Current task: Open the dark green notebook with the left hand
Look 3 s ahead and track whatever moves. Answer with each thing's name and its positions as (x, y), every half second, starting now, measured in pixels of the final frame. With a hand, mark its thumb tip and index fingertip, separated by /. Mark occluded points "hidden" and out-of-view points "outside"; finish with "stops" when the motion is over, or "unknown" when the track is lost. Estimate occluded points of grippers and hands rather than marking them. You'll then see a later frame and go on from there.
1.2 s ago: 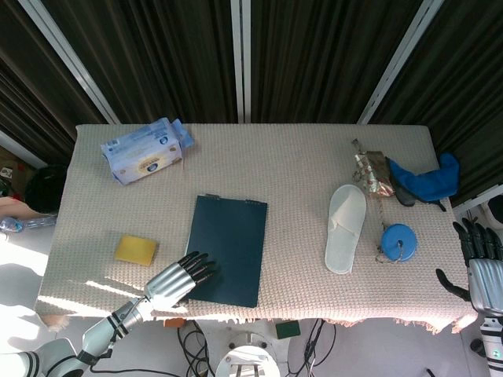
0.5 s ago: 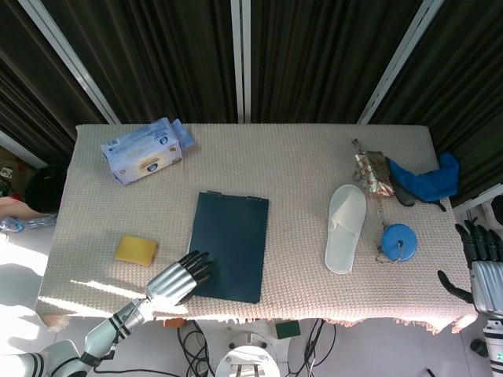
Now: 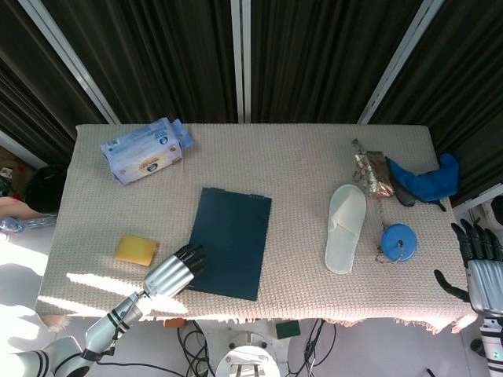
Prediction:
dark green notebook: (229, 243) (228, 245) (227, 245) (230, 227) (233, 208) stops
left robot hand: (196, 280)/(204, 270) (198, 272)/(204, 265) (211, 225)/(216, 218) (221, 157)/(225, 149) (221, 121)/(222, 111) (226, 112)/(218, 81) (215, 158)/(210, 113)
right robot hand: (436, 271)/(453, 224) (438, 271)/(455, 224) (441, 270)/(460, 223) (447, 267)/(466, 220) (451, 265)/(472, 219) stops

